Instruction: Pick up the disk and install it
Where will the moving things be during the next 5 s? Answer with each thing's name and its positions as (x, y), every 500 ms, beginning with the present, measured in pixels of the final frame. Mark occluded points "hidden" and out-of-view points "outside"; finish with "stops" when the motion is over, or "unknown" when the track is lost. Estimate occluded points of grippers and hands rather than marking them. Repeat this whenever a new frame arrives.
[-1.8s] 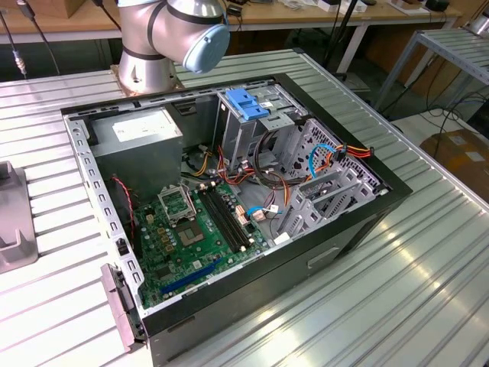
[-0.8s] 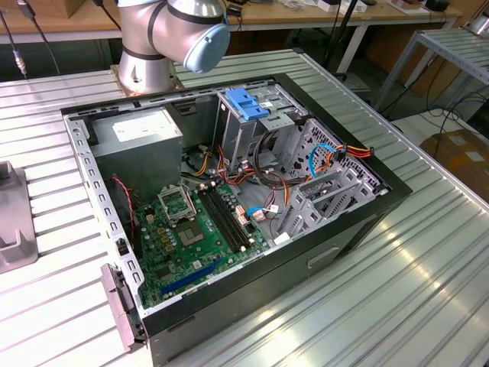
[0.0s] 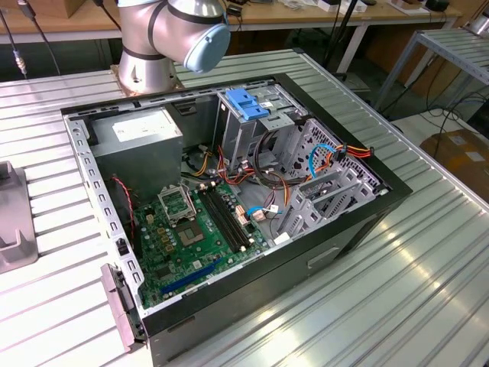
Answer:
hard disk in blue caddy: hidden hidden hidden (1, 60) (1, 58) (2, 57) (2, 56) (3, 54) (4, 52) stops

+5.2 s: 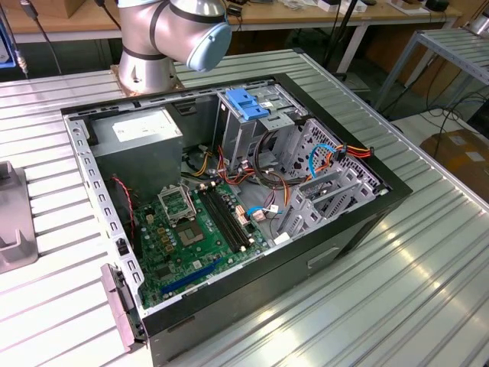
hard disk in blue caddy: (5, 48) (6, 47) (6, 45) (7, 44) (8, 43) (9, 42) (10, 41) (11, 41) stops

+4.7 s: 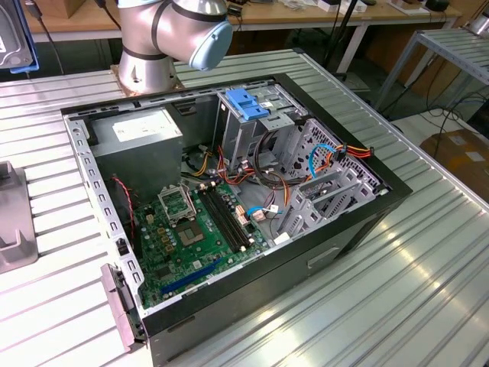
hard disk in blue caddy: (14, 40) (15, 39) (16, 39) (17, 39) (19, 39) (20, 38) (21, 38) (22, 38) stops

